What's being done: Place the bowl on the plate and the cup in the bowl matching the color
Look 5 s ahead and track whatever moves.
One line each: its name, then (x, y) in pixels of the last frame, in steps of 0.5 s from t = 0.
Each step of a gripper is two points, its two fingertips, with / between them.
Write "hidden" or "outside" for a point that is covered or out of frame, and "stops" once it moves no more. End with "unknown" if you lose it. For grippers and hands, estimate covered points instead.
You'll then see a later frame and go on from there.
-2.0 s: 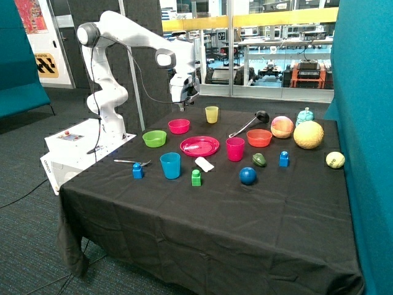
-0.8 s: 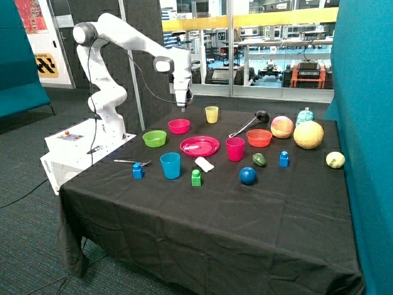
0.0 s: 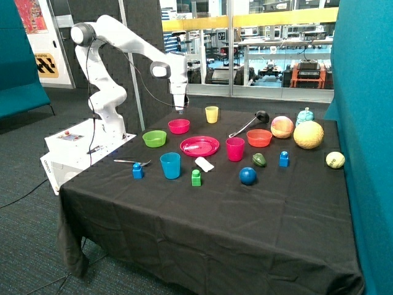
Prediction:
pink bowl: (179, 126) (179, 126) (179, 126) (179, 126) (179, 126) (179, 126) (179, 126) (179, 126) (182, 124) (186, 121) (190, 125)
gripper: (182, 114)/(182, 113) (179, 120)/(179, 117) (177, 124)/(177, 121) (176, 127)/(176, 124) (177, 129)/(177, 126) (178, 130)/(178, 128) (179, 129)/(179, 129) (180, 129)/(180, 128) (183, 125)/(183, 125) (188, 119)/(188, 119) (191, 120)/(191, 119)

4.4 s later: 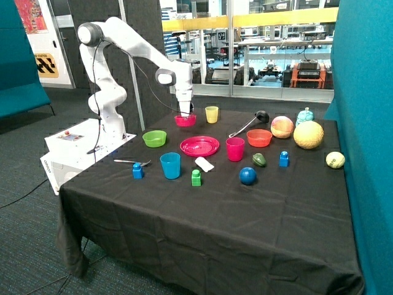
pink bowl: (185, 120) (189, 124) (192, 127) (196, 131) (196, 136) (196, 141) stops
gripper: (187, 120)/(187, 120) (191, 119)/(191, 119) (191, 124)/(191, 124) (192, 130)/(192, 130) (190, 138)/(191, 138) (190, 141)/(190, 141) (191, 141)/(191, 141) (191, 140)/(191, 140) (190, 139)/(191, 138) (188, 139)/(191, 137) (192, 135)/(196, 130)

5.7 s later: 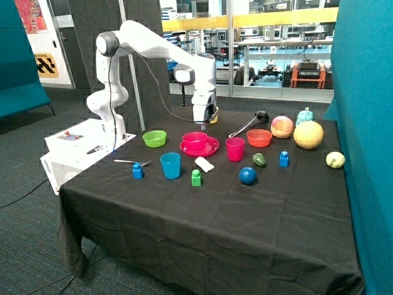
pink cup: (235, 149) (235, 149) (235, 149) (235, 149) (235, 149) (235, 149) (235, 149) (235, 149) (231, 149) (229, 149) (229, 142)
gripper: (205, 128)/(208, 123) (218, 124)/(220, 121) (226, 127)/(227, 123) (231, 132)/(233, 128) (235, 136)/(236, 133) (235, 139)/(236, 136) (234, 142)/(235, 139) (232, 144)/(233, 141) (230, 142)/(230, 142) (228, 143)/(228, 142) (228, 135)/(228, 134)

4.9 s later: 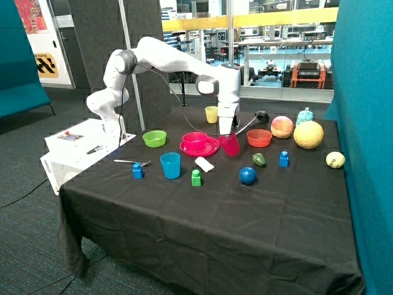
pink cup: (229, 144) (227, 130) (213, 118) (200, 114) (193, 117) (190, 122) (188, 128) (189, 132) (191, 134) stops
gripper: (228, 137)/(228, 137) (226, 123)/(226, 123) (213, 112)/(213, 112) (200, 108)/(200, 108) (193, 111)/(194, 111) (190, 117)/(190, 117) (188, 122)/(188, 122) (190, 126)/(190, 126) (192, 128)/(192, 127) stops

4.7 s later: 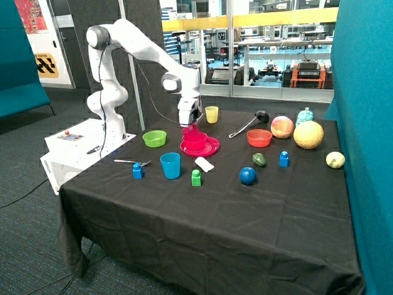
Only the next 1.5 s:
gripper: (193, 129)/(193, 129) (193, 130)/(194, 129) (194, 130)/(196, 127) (195, 125)/(199, 121)

